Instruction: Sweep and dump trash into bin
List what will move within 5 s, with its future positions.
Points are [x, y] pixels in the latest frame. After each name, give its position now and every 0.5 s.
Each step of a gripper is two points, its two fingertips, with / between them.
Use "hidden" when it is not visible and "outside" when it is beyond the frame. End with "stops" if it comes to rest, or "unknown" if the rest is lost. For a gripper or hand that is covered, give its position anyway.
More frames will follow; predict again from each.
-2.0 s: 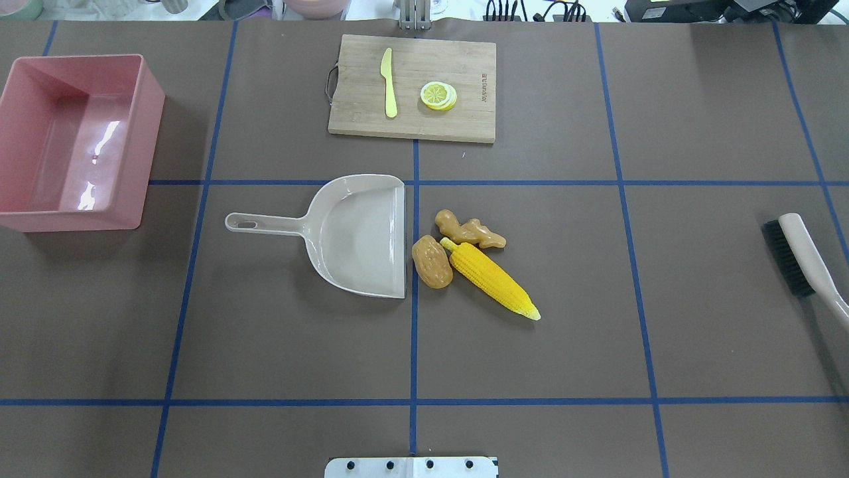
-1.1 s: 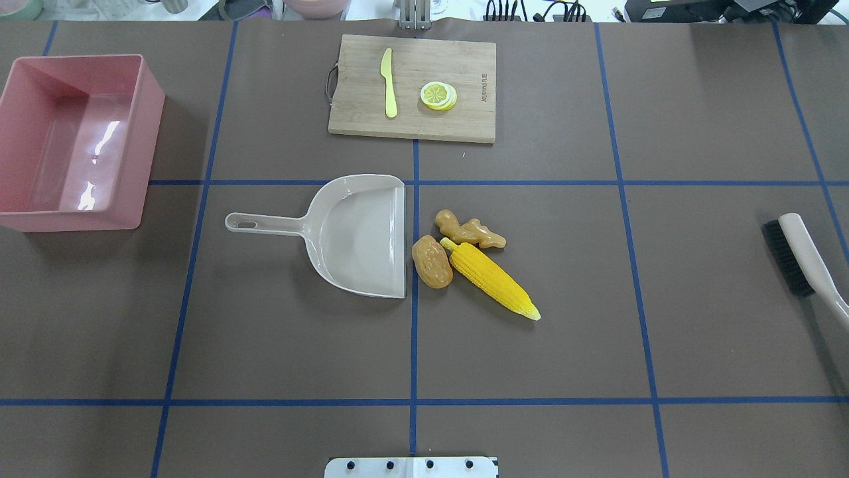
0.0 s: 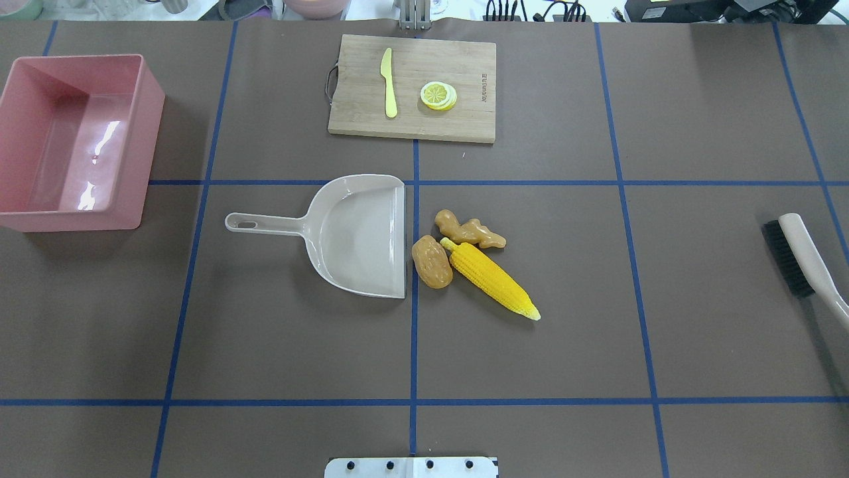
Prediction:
robot's left gripper: outside outside/[18, 108] [154, 73]/[184, 117] [193, 91]/[215, 139] [221, 128]/[230, 180] [237, 158]/[239, 212] [254, 178]/[257, 229] [280, 205]/[283, 254] [287, 209]/[291, 255] [288, 209]/[294, 254] [292, 210]/[299, 254]
robot's right gripper: outside outside outside outside outside outside outside outside outside [834, 317]/outside [827, 333]/outside

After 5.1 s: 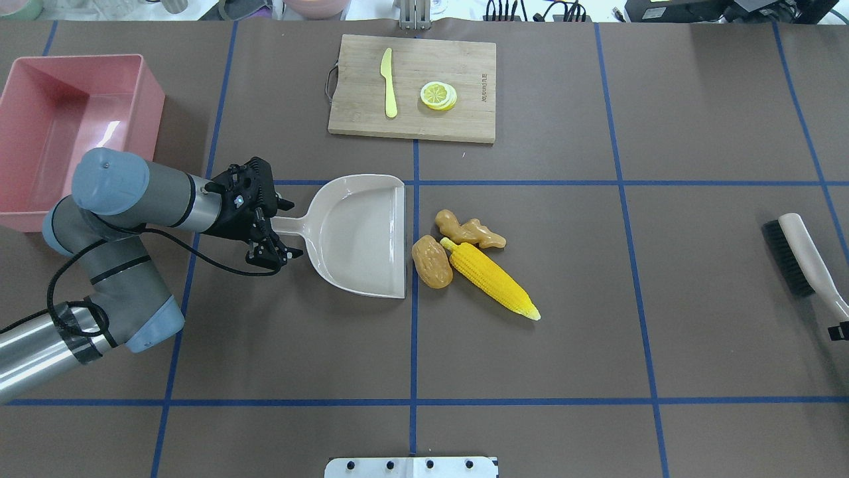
white brush with black bristles: [809, 268] [809, 268] [804, 265] [743, 260] [671, 255] [606, 263] [559, 291] [525, 312] [486, 306] [459, 302] [432, 297]
yellow corn cob: [491, 279] [491, 279] [491, 279] [491, 279] [491, 279] [491, 279] [489, 279] [480, 279] [456, 268] [432, 261] [408, 254]
brown potato: [431, 262] [431, 262] [431, 262] [431, 262] [431, 262] [431, 262] [431, 262] [430, 262] [424, 263] [403, 264] [382, 266]
ginger root: [468, 231] [468, 231] [468, 231] [468, 231] [468, 231] [468, 231] [468, 231] [467, 228] [459, 216] [456, 211] [453, 205]
robot's right gripper: [826, 335]/outside [826, 346]/outside [830, 346]/[843, 344] [779, 322]/[793, 320] [694, 322]/[709, 321] [603, 334]/[618, 333] [569, 365]/[585, 364] [522, 386]/[538, 386] [478, 379]/[494, 379] [449, 373]/[465, 375] [413, 366]/[429, 368]

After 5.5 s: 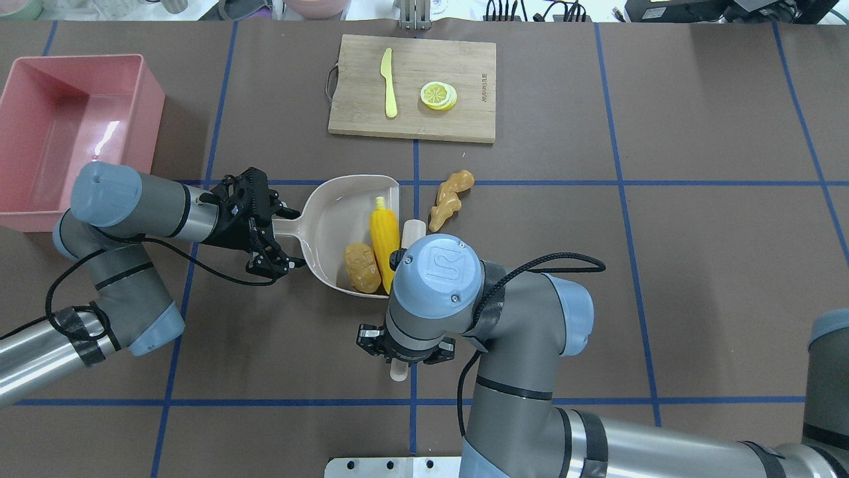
white brush with black bristles: [407, 292] [422, 262] [481, 224] [496, 208] [486, 208] [450, 229] [431, 232] [398, 245] [437, 219] [569, 199] [699, 217]
yellow corn cob: [386, 247] [368, 250] [369, 251] [369, 251] [369, 251] [369, 251] [369, 251] [365, 251] [366, 252] [368, 250] [372, 247]
brown potato: [362, 267] [342, 266] [342, 266] [342, 266] [342, 266] [342, 266] [342, 266] [338, 267] [338, 267] [341, 267] [346, 265]
ginger root: [450, 200] [450, 200] [450, 200] [449, 200] [445, 202] [426, 209] [410, 212] [361, 216] stops
robot's right gripper: [389, 361]/[406, 364] [408, 328]/[424, 331] [479, 298]/[496, 298] [504, 274]/[519, 272] [491, 277]/[505, 274] [453, 298]/[467, 296] [413, 310]/[428, 309] [386, 321]/[401, 321] [435, 290]/[450, 289] [573, 273]/[589, 271] [724, 293]/[740, 292]

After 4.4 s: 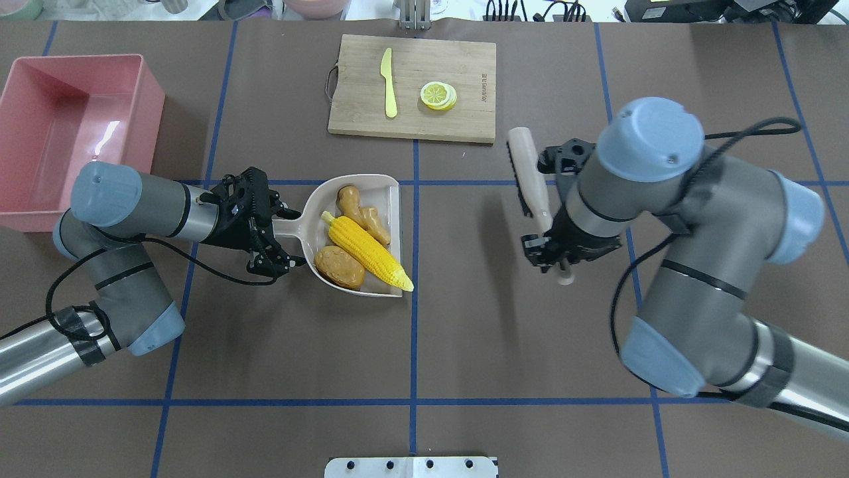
white dustpan: [344, 235] [346, 231] [348, 230] [349, 228] [351, 224] [344, 187] [336, 161] [302, 92] [269, 54] [212, 43] [164, 54]
white brush with black bristles: [535, 195] [672, 211] [768, 241] [798, 260] stops
yellow corn cob: [367, 251] [371, 247] [375, 245] [377, 243] [379, 239] [371, 203] [362, 172] [331, 93] [293, 44] [218, 29] [165, 35]
brown potato: [340, 267] [344, 266] [349, 264] [350, 263] [353, 259] [347, 224] [343, 197] [322, 122] [293, 72] [232, 43] [194, 42]
ginger root: [362, 216] [363, 214] [365, 213] [366, 211] [367, 205] [357, 166] [344, 139] [302, 68] [258, 36] [195, 34] [162, 40]
robot's left gripper: [299, 219]/[304, 263] [302, 224]/[306, 258] [305, 232]/[307, 251] [306, 233]/[308, 250] [307, 229]/[309, 246] [300, 202]/[303, 219] [287, 170]/[294, 185] [264, 121]/[276, 134] [239, 96]/[254, 104] [194, 93]/[209, 94] [105, 117]/[117, 110]
robot's right gripper: [535, 271]/[551, 269] [693, 287]/[709, 285] [790, 320]/[805, 319] [812, 339]/[825, 338] [815, 343]/[828, 342] [813, 333]/outside [820, 308]/outside outside outside outside outside

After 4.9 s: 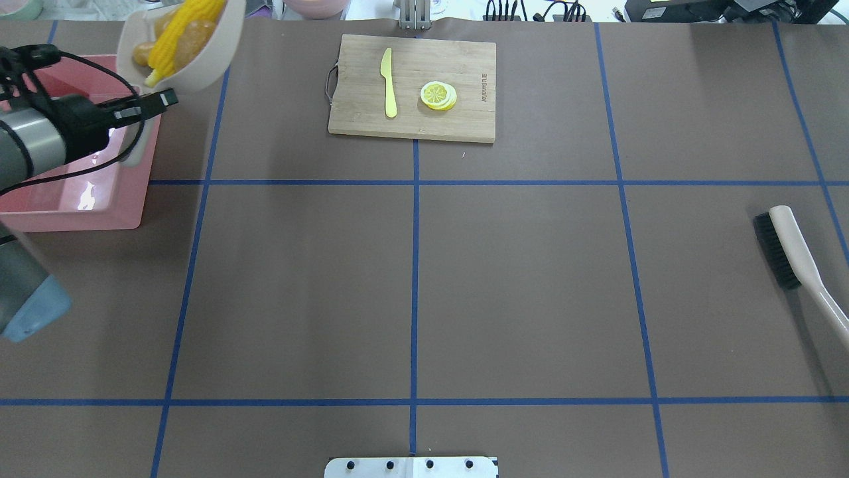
white dustpan: [178, 48] [91, 89] [83, 95] [82, 98] [83, 93] [99, 80] [119, 73] [147, 77] [194, 111] [262, 187] [326, 250]
yellow corn cob: [183, 25] [71, 85] [55, 108] [48, 127] stops
brown potato: [194, 42] hidden hidden hidden hidden [90, 135] [90, 135] [90, 135] hidden hidden hidden
ginger root: [162, 40] hidden hidden [73, 178] [71, 177] [70, 177] [70, 177] [70, 177] hidden hidden hidden
robot's left gripper: [118, 111]/[130, 105] [87, 134]/[90, 118] [91, 131]/[87, 111] [93, 129]/[88, 108] [93, 128]/[90, 107] [91, 123]/[99, 113] [90, 118]/[105, 123] [103, 105]/[118, 124] [128, 119]/[139, 139] [220, 204]/[222, 221] [281, 243]/[280, 260]

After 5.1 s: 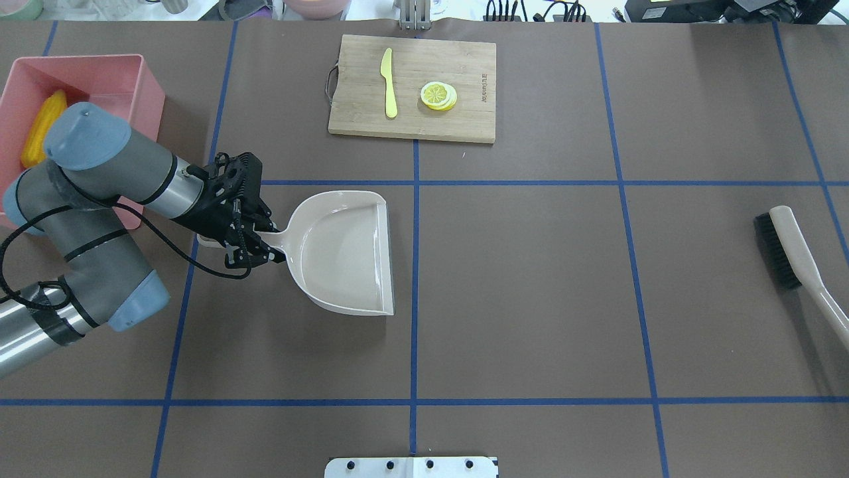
white dustpan: [330, 252] [335, 241] [340, 241] [342, 247] [339, 253] [340, 258] [343, 262] [345, 265] stops
robot's left gripper: [284, 243]/[282, 259] [293, 225]/[289, 242] [297, 231]/[296, 249] [297, 240]/[296, 257] [294, 247]/[293, 264] [295, 251]/[293, 269] [300, 255]/[298, 273] [302, 256]/[300, 274] [302, 247]/[297, 288] [285, 241]/[280, 293] [212, 180]/[222, 229]

